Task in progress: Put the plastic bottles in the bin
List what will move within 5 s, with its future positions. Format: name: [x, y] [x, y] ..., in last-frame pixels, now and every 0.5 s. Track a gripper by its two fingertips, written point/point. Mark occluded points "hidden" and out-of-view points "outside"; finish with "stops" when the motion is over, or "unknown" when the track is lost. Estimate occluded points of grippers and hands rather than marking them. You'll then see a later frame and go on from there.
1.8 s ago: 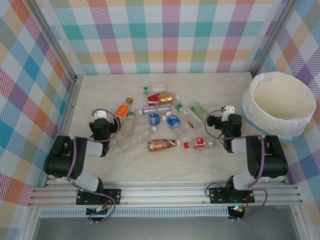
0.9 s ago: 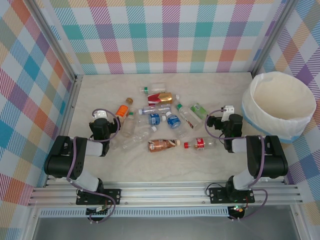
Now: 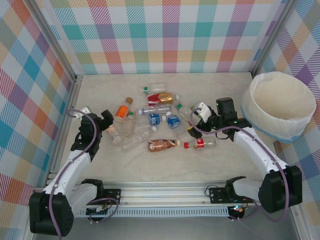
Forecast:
clear bottle with red cap and label: [201, 143] [201, 143] [200, 142] [200, 141] [204, 133] [228, 97] [256, 67] hidden [267, 104] hidden hidden
robot's left gripper: [90, 122]/[105, 113] [98, 133]/[109, 120] [99, 139]/[110, 126] [99, 142]/[111, 129] [103, 137]/[114, 125] [105, 134]/[115, 122] [103, 141]/[114, 128] [103, 143]/[115, 131] [104, 145]/[116, 133] [107, 145]/[119, 134] [110, 143]/[121, 136]
robot's right gripper: [189, 128]/[199, 114] [196, 149]/[200, 135] [199, 152]/[200, 138] [198, 150]/[198, 140] [194, 143]/[197, 132] [197, 102]/[208, 97] [249, 65]/[263, 67] [275, 85]/[288, 91] [267, 95]/[280, 102] [256, 85]/[276, 94] [218, 80]/[236, 83]

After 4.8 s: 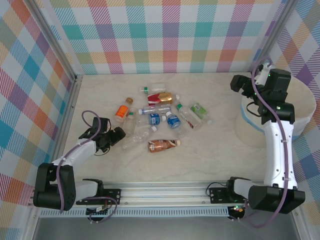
clear bottle with peach label: [113, 137] [114, 127] [116, 117] [128, 114] [148, 115] [169, 112] [202, 98] [236, 83] hidden hidden hidden
robot's left gripper: [110, 144]/[122, 135] [113, 140]/[120, 135] [107, 128]/[115, 123] [144, 128]/[149, 128] [157, 123]/[162, 127] [161, 121]/[165, 125] [148, 116]/[161, 121] [112, 127]/[128, 120] [104, 137]/[117, 126] [107, 142]/[120, 131] [111, 143]/[124, 132]
robot's right gripper: [236, 79]/[255, 85] [200, 85]/[217, 86] [194, 90]/[209, 93] [176, 99]/[186, 101] [161, 106]/[170, 106] [159, 107]/[163, 108] [177, 95]/[184, 95] [232, 75]/[244, 76] [273, 71]/[287, 76] [267, 89]/[278, 94] [256, 92]/[273, 100]

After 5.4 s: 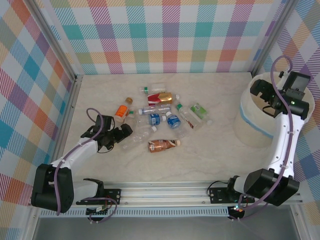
unlabelled clear bottle with white cap: [138, 139] [139, 139] [141, 140] [141, 140] [142, 137] [152, 127] [168, 114] [174, 110] [176, 109] [187, 107] [220, 94]
robot's left gripper: [116, 141]/[129, 132] [125, 140]/[140, 135] [126, 150]/[142, 149] [128, 151]/[142, 152] [133, 150]/[142, 151] [144, 142]/[152, 143] [164, 127]/[169, 129] [171, 126]/[174, 127] [172, 124]/[175, 126] [163, 121]/[172, 124] [136, 124]/[151, 122]
robot's right gripper: [256, 87]/[275, 96] [231, 81]/[247, 85] [185, 105]/[197, 99] [174, 104]/[188, 99] [177, 101]/[192, 97] [178, 103]/[193, 104] [170, 109]/[180, 111] [168, 107]/[173, 105] [170, 105]/[174, 104] [178, 103]/[185, 103] [205, 90]/[216, 89]

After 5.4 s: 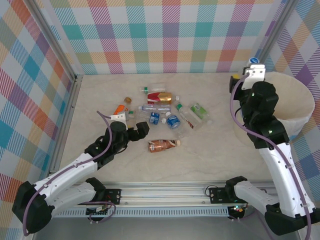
unlabelled clear bottle with white cap: [246, 83] [265, 79] hidden hidden hidden hidden hidden hidden hidden hidden hidden
brown coffee bottle: [163, 145] [163, 145] [163, 145] [163, 145] [163, 145] [163, 145] [164, 145] [166, 140] [169, 128] [170, 118] [173, 114]
robot's left gripper: [130, 127]/[146, 124] [130, 128]/[145, 124] [135, 134]/[151, 131] [143, 137]/[158, 139] [147, 137]/[157, 150] [147, 139]/[154, 154] [151, 142]/[155, 153] [152, 139]/[156, 148] [159, 132]/[165, 140] [167, 125]/[173, 129] [171, 126]/[176, 129]
robot's right gripper: [237, 75]/[251, 75] [270, 74]/[284, 76] [278, 89]/[298, 92] [270, 92]/[295, 96] [228, 85]/[251, 85] [200, 101]/[215, 102] [197, 102]/[211, 102] [196, 101]/[210, 102] [192, 104]/[205, 105] [178, 105]/[187, 104] [172, 105]/[176, 104]

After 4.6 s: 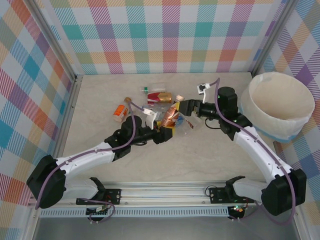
brown coffee bottle: [170, 116] [174, 114] [175, 113] [190, 109] [230, 89] [273, 80] [270, 95] [267, 108] [265, 110] stops
robot's left gripper: [168, 125]/[174, 129] [171, 126]/[176, 129] [167, 122]/[177, 128] [151, 122]/[165, 125] [129, 126]/[145, 124] [125, 127]/[141, 124] [125, 128]/[140, 124] [124, 129]/[138, 123] [124, 132]/[138, 125] [120, 133]/[133, 125] [121, 133]/[133, 125]
robot's right gripper: [176, 105]/[185, 104] [172, 104]/[175, 104] [175, 103]/[178, 103] [190, 97]/[195, 97] [231, 78]/[239, 78] [278, 65]/[288, 68] [281, 79]/[289, 83] [259, 86]/[274, 93] [199, 90]/[213, 89] [186, 114]/[198, 112] [186, 121]/[198, 118]

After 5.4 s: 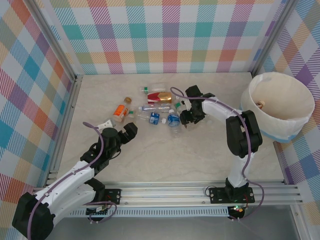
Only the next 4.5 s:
clear tea bottle with green cap: [186, 116] [226, 95] [267, 74] [293, 79] hidden hidden [278, 116] stops
bottle with light green label: [201, 113] [201, 113] [201, 113] [201, 113] [201, 113] [201, 113] [201, 113] [200, 112] [195, 110] [197, 104]
robot's left gripper: [120, 133]/[133, 125] [116, 134]/[129, 125] [114, 136]/[126, 126] [113, 135]/[125, 125] [108, 139]/[121, 127] [108, 139]/[120, 127] [108, 139]/[121, 128] stops
robot's right gripper: [184, 121]/[193, 119] [189, 106]/[197, 103] [250, 78]/[263, 79] [288, 93]/[302, 96] [281, 94]/[301, 101] [222, 86]/[239, 86] [193, 106]/[209, 104] [190, 113]/[205, 108] [192, 117]/[202, 114] [195, 113]/[203, 111]

